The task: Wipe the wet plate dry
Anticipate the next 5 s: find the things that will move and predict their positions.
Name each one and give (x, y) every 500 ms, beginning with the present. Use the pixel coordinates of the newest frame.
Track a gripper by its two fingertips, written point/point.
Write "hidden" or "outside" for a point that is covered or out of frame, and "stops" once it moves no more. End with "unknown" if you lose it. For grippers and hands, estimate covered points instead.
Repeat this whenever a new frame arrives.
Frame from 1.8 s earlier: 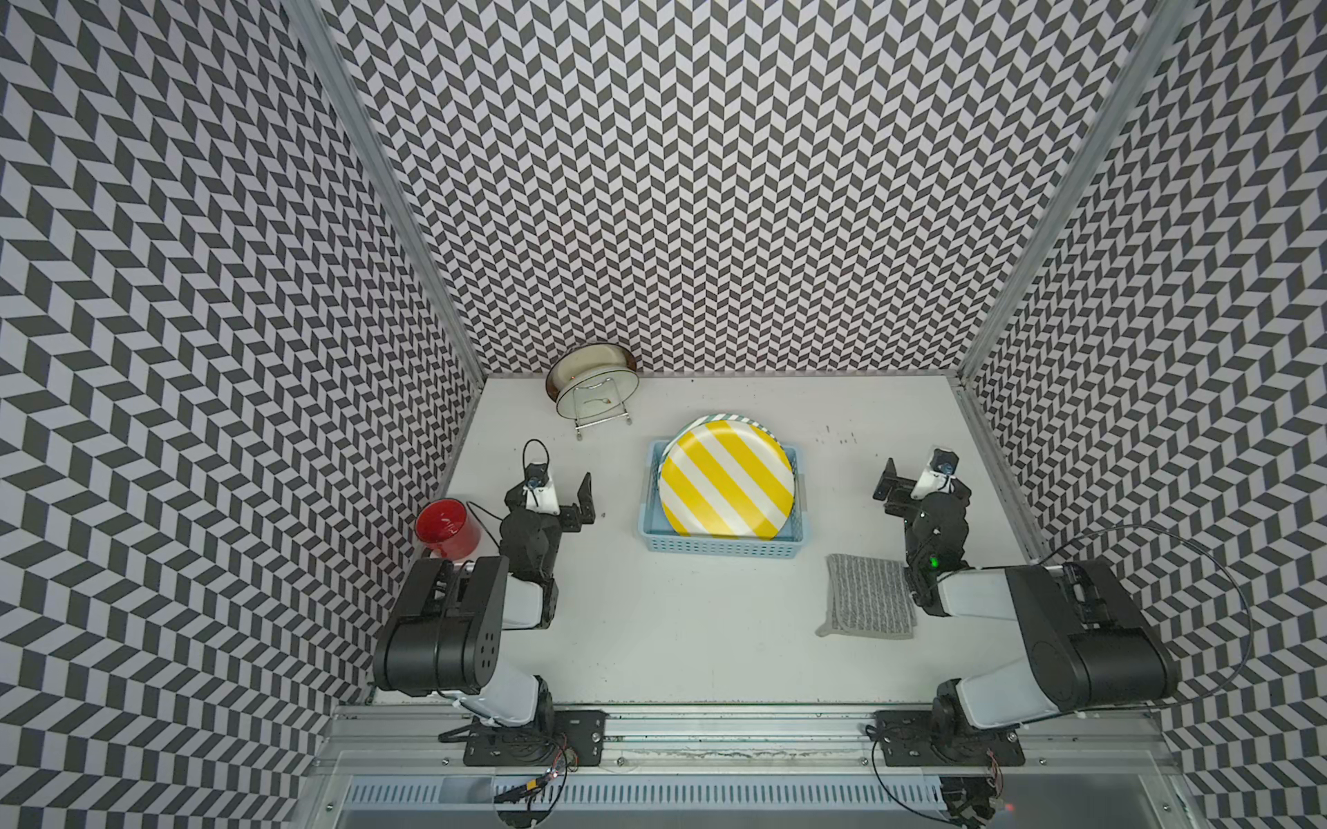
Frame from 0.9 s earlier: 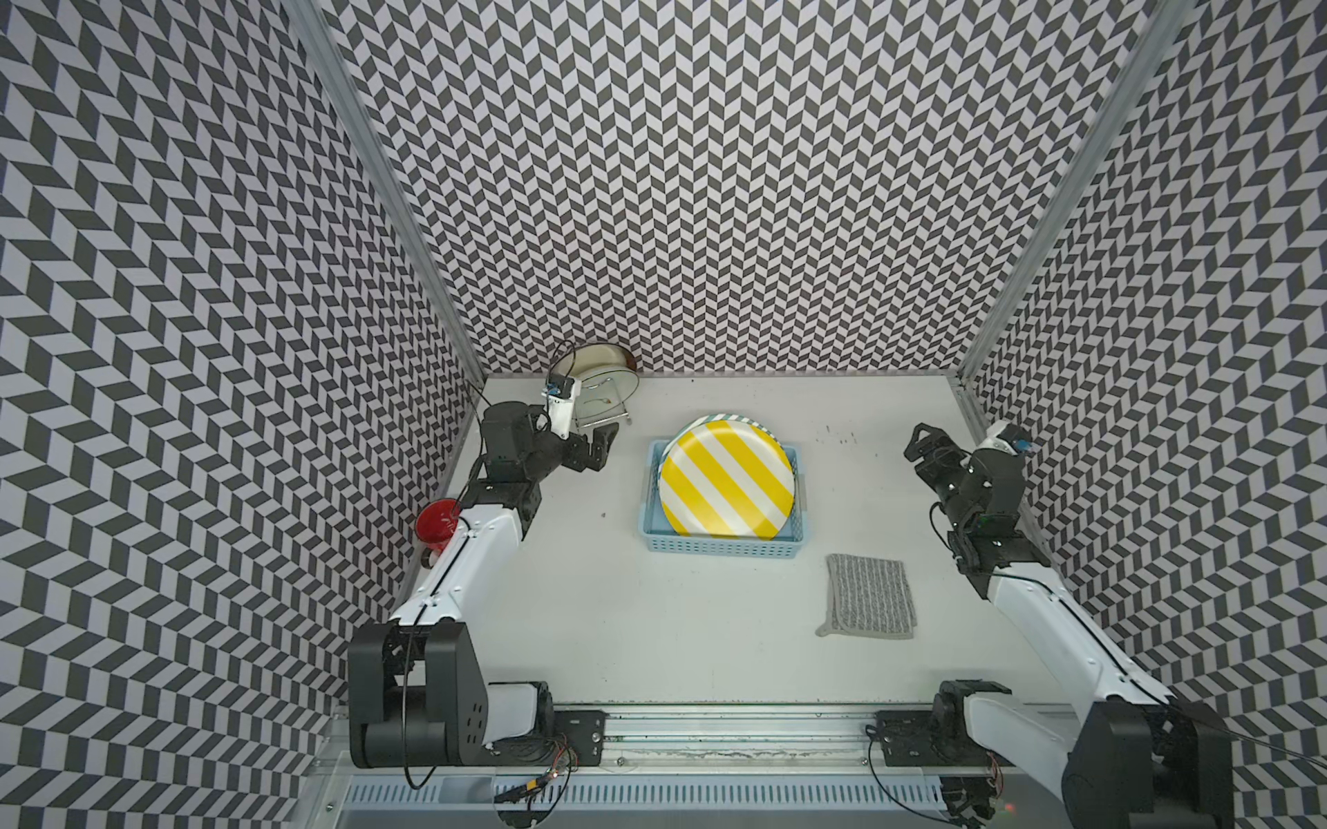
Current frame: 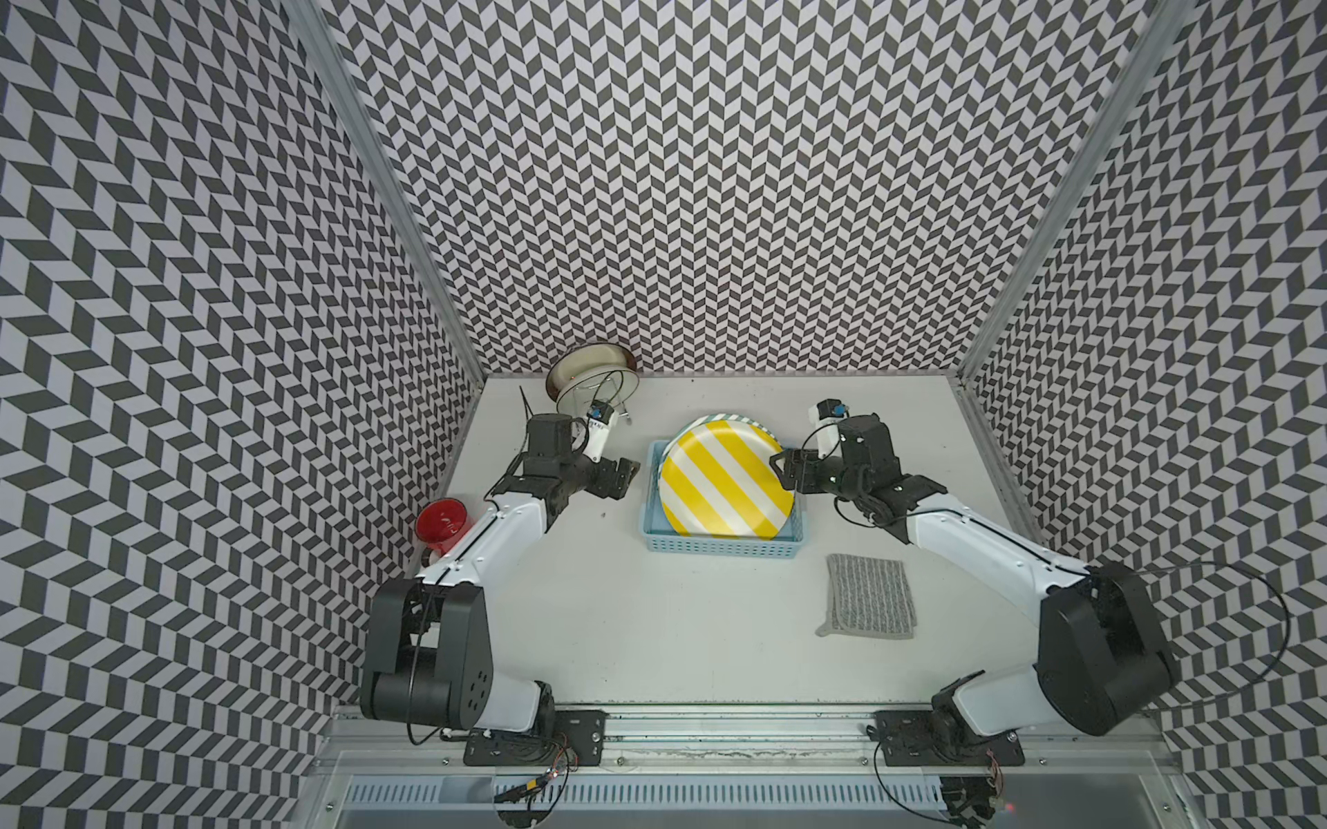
robot's left gripper: (596, 450)/(637, 467) (623, 449)/(655, 467) (661, 448)/(688, 467) (670, 447)/(694, 464) (675, 442)/(696, 456) (669, 450)/(692, 463) (665, 457)/(689, 469) (664, 456)/(688, 469) (668, 459)/(692, 472) (677, 467)/(695, 477) (682, 471)/(697, 480)
robot's right gripper: (771, 460)/(804, 460) (771, 461)/(804, 460) (781, 473)/(808, 474) (790, 495)/(812, 498) (795, 510)/(814, 512) (795, 511)/(813, 513) (794, 511)/(813, 513) (794, 512)/(812, 515) (792, 514)/(810, 517) stops

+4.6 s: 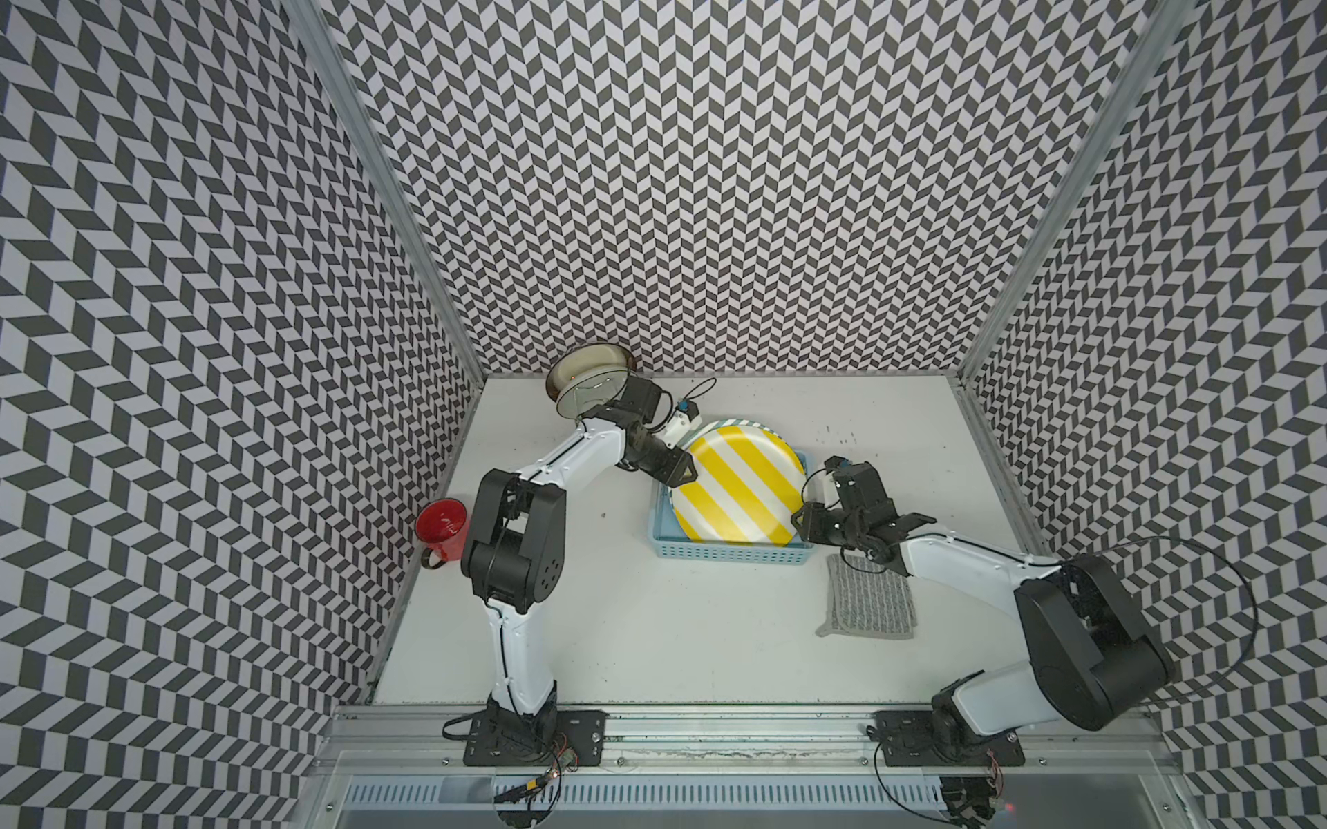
yellow and white striped plate: (738, 489) (740, 491) (742, 491) (740, 488) (736, 482) (728, 461) (715, 425) (710, 413) (709, 419) (715, 433) (736, 450)
grey ribbed cloth: (869, 595) (869, 595) (869, 595) (869, 595) (869, 595) (869, 595) (869, 595) (869, 593) (872, 568) (842, 505) (755, 432)
robot's left gripper: (679, 468)/(695, 478) (683, 471)/(697, 480) (685, 472)/(696, 480) (704, 486)/(712, 493) (708, 486)/(712, 489) (699, 463)/(702, 465) (665, 416)/(668, 418) (672, 418)/(675, 420) (672, 418)/(675, 420) (681, 441)/(684, 442) (708, 453)/(710, 455)
robot's right gripper: (791, 519)/(806, 522) (792, 522)/(806, 524) (793, 523)/(807, 525) (790, 522)/(803, 524) (789, 522)/(802, 524) (799, 492)/(819, 494) (855, 518)/(882, 530) (852, 576)/(900, 601) (869, 574)/(871, 575) (883, 479)/(886, 480) (758, 395)/(760, 394)

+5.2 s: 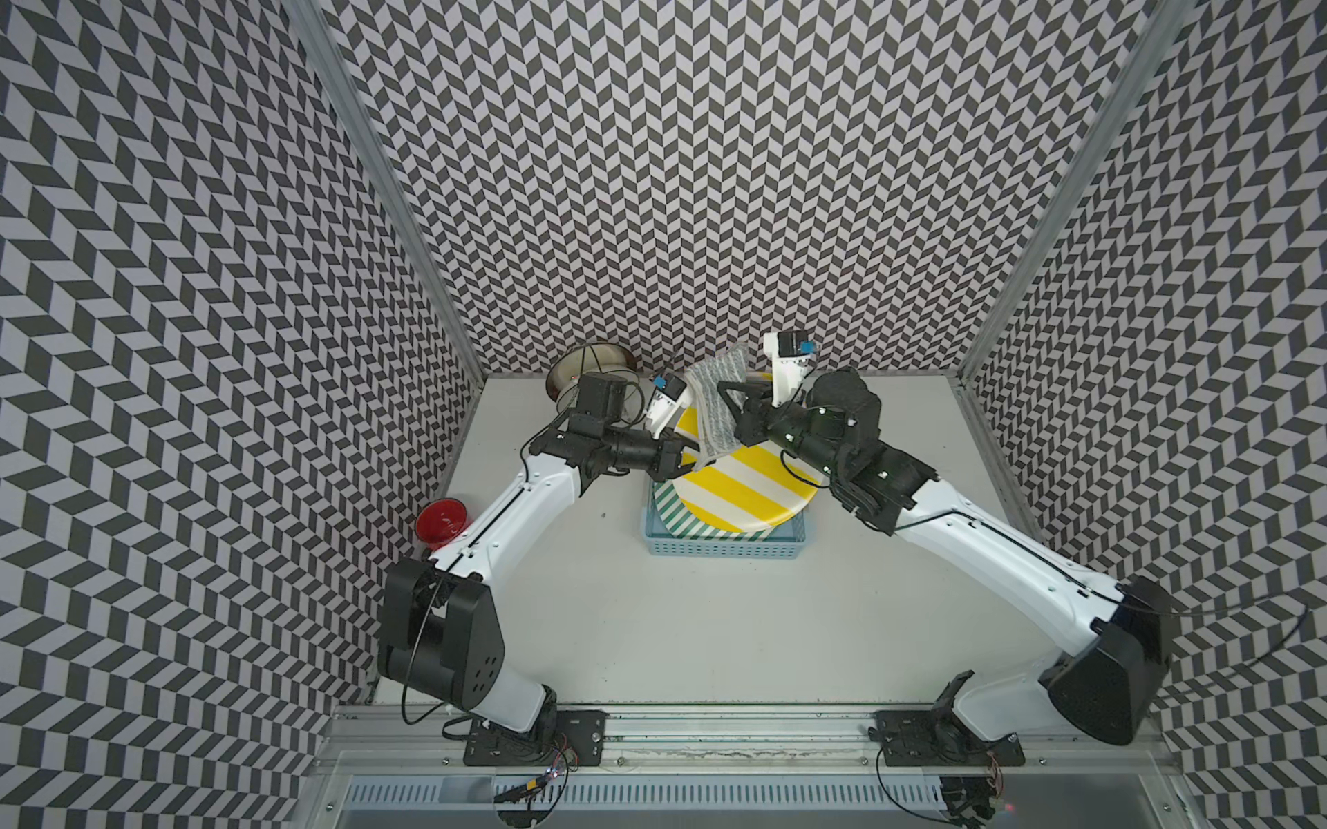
yellow and white striped plate: (744, 456) (742, 456) (740, 452) (730, 448) (733, 448) (736, 448) (736, 439) (736, 433) (740, 453) (748, 502) (757, 551)
grey ribbed cloth: (719, 402) (759, 394) (792, 408) (701, 417) (742, 436) (784, 456) (720, 486) (717, 499) (762, 497) (775, 470) (788, 444)
robot's left gripper: (712, 456)/(714, 457) (710, 457)/(712, 458) (707, 455)/(710, 456) (700, 451)/(703, 452) (705, 455)/(708, 456) (700, 452)/(703, 453) (704, 445)/(707, 447) (701, 441)/(704, 443) (701, 440)/(704, 442) (692, 462)/(694, 466) (718, 531)/(719, 536)
robot's right gripper: (722, 384)/(725, 383) (759, 376)/(762, 376) (793, 394)/(796, 395) (688, 405)/(691, 405) (712, 426)/(715, 426) (786, 446)/(789, 447) (696, 478)/(699, 477) (686, 477)/(689, 476) (796, 477)/(799, 477) (846, 441)/(848, 442) (778, 427)/(779, 428)

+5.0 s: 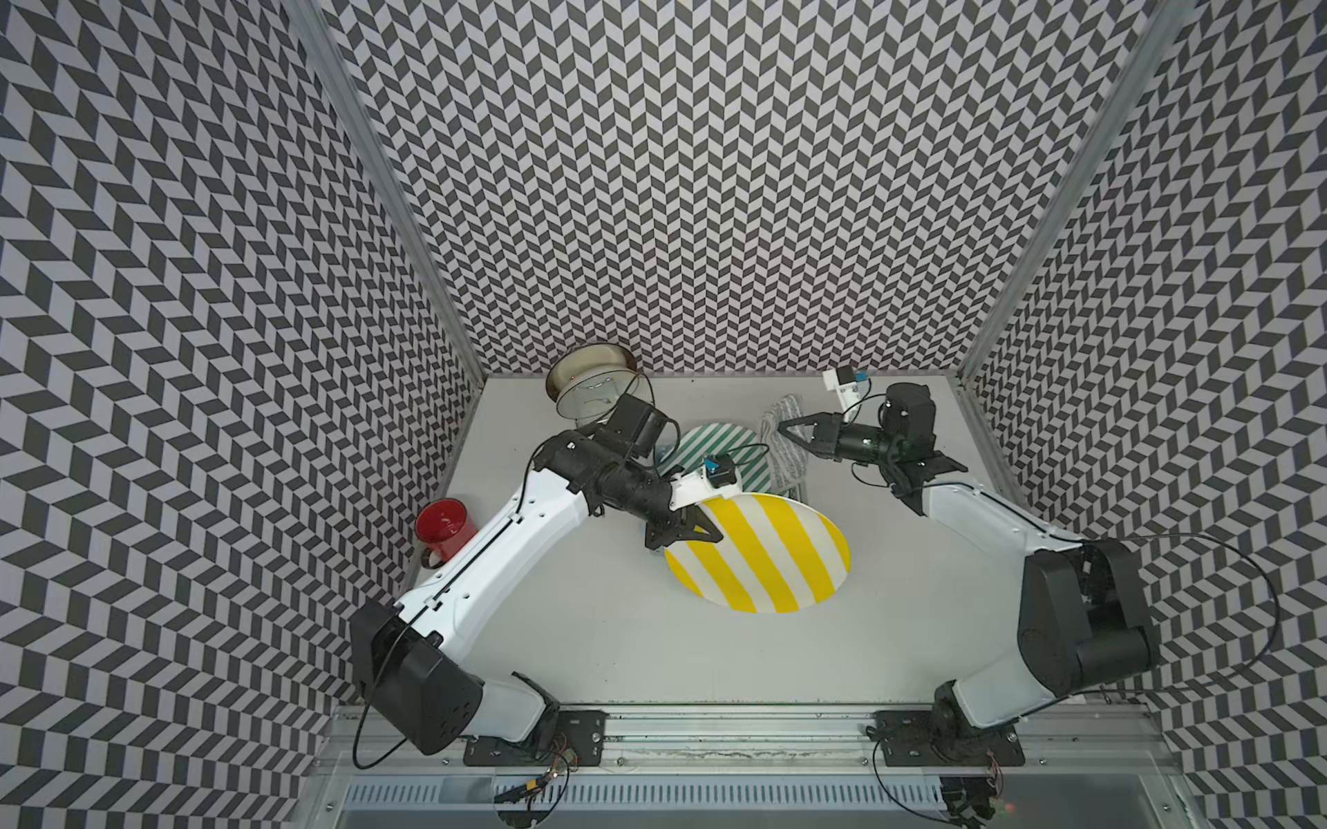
yellow and white striped plate: (757, 551) (765, 558) (763, 548) (753, 536) (732, 526) (716, 518) (705, 494) (695, 467) (684, 439) (686, 427) (687, 414)
grey ribbed cloth: (788, 444) (744, 459) (737, 464) (738, 464) (745, 463) (750, 464) (756, 467) (763, 470) (769, 473) (754, 483) (739, 493)
robot's left gripper: (718, 531)/(719, 536) (730, 536)/(730, 541) (728, 527)/(729, 532) (716, 514)/(717, 519) (695, 506)/(696, 511) (678, 500)/(679, 505) (655, 492)/(657, 496) (640, 473)/(642, 477) (636, 439)/(638, 442) (640, 425)/(641, 426) (643, 425)/(644, 425)
robot's right gripper: (778, 427)/(779, 428) (726, 462)/(726, 462) (727, 469)/(726, 469) (728, 473)/(727, 472) (731, 468)/(730, 468) (737, 466)/(736, 465) (740, 459)/(740, 458) (743, 457)/(743, 457) (744, 464)/(744, 463) (743, 463)/(743, 463) (731, 478)/(733, 476)

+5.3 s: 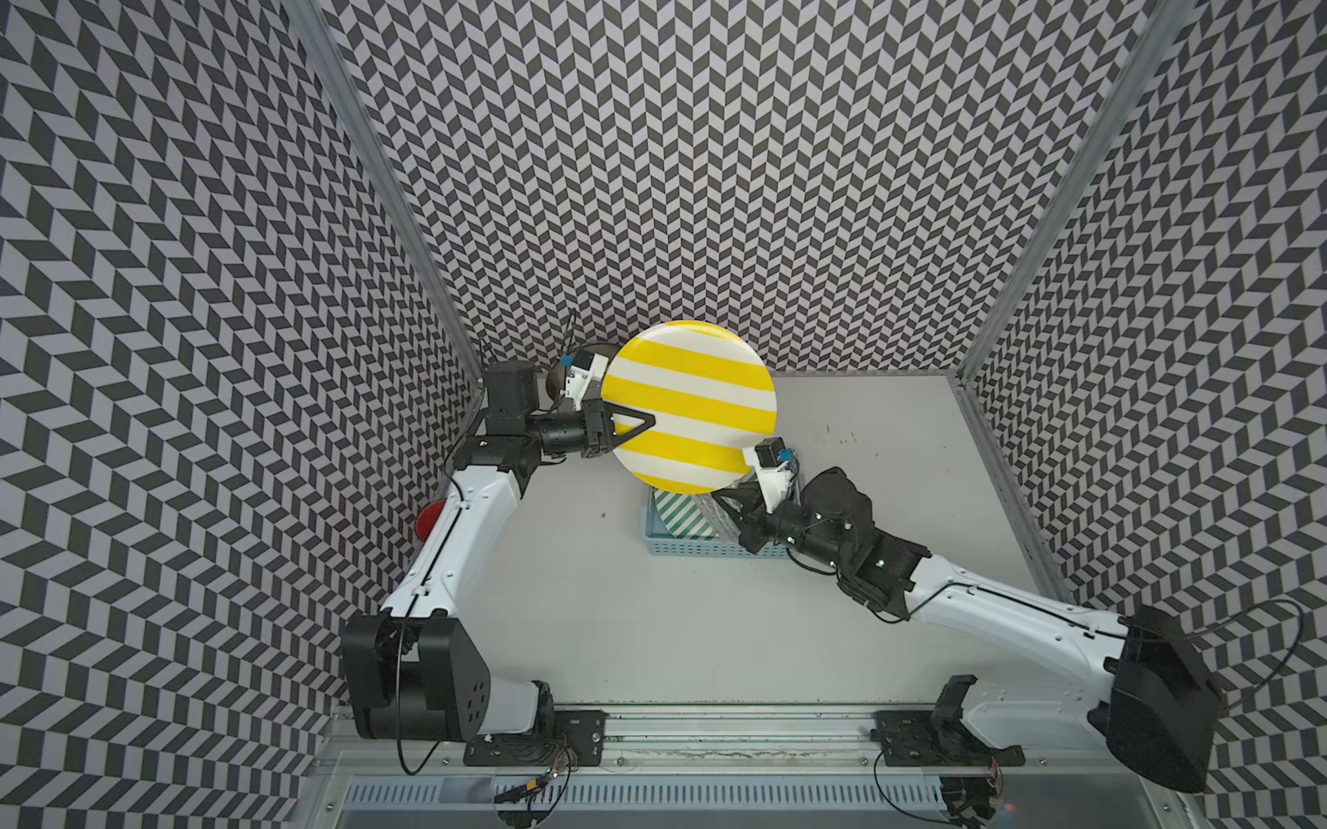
yellow and white striped plate: (688, 406) (696, 410) (700, 410) (697, 412) (688, 401) (693, 409) (702, 422) (714, 441) (734, 469) (761, 454) (845, 414)
grey ribbed cloth: (730, 499) (699, 502) (657, 496) (632, 479) (786, 433) (839, 471) (855, 532) (869, 580) stops
robot's left gripper: (651, 423)/(652, 421) (661, 426)/(663, 424) (665, 427)/(667, 425) (666, 428)/(668, 426) (654, 414)/(657, 413) (651, 415)/(654, 416) (653, 421)/(656, 422) (676, 450)/(677, 452) (691, 473)/(693, 475) (678, 440)/(698, 462) (596, 422)/(641, 441)
robot's right gripper: (712, 492)/(715, 489) (691, 496)/(694, 494) (656, 490)/(659, 488) (622, 464)/(625, 462) (761, 397)/(764, 397) (873, 531)/(876, 533) (845, 526)/(892, 553) (816, 477)/(852, 481) (795, 479)/(804, 473) (810, 456)/(811, 456) (892, 436)/(892, 438)

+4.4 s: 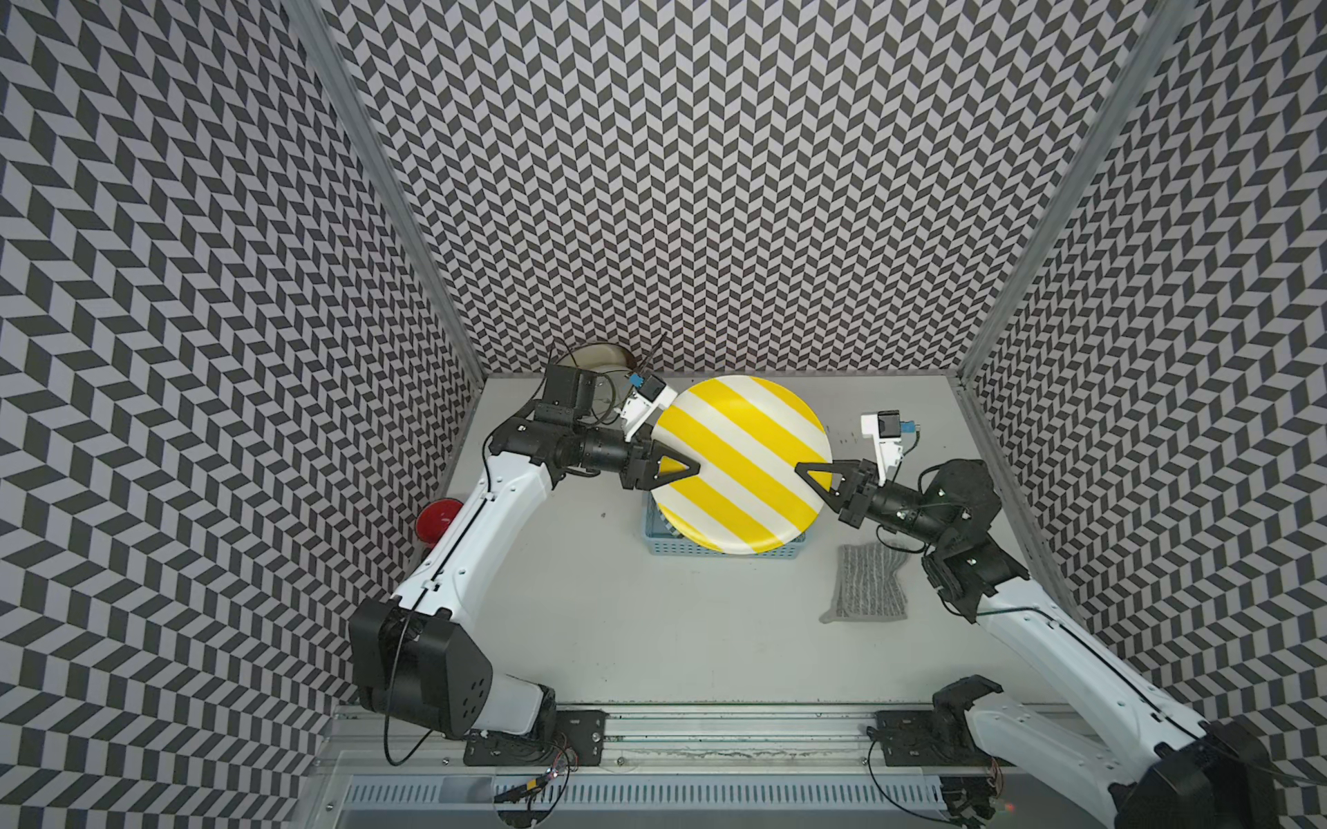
yellow and white striped plate: (740, 464) (844, 412) (851, 420) (858, 428) stops
light blue plastic basket: (724, 502) (724, 502) (724, 502) (724, 502) (724, 502) (724, 502) (724, 502) (723, 503) (718, 512) (713, 521) (709, 528)
robot's left gripper: (689, 455)/(696, 467) (602, 412)/(647, 430) (580, 473)/(625, 491) (582, 469)/(626, 487) (589, 471)/(631, 489) (601, 479)/(639, 497) (624, 503)/(658, 518) (633, 509)/(666, 525) stops
robot's right gripper: (800, 465)/(801, 464) (883, 431)/(884, 433) (901, 455)/(902, 457) (897, 435)/(905, 463) (910, 428)/(928, 459) (763, 456)/(792, 456) (752, 462)/(786, 458) (745, 471)/(779, 466) (737, 478)/(763, 473) (732, 487)/(745, 484) (743, 468)/(745, 468)

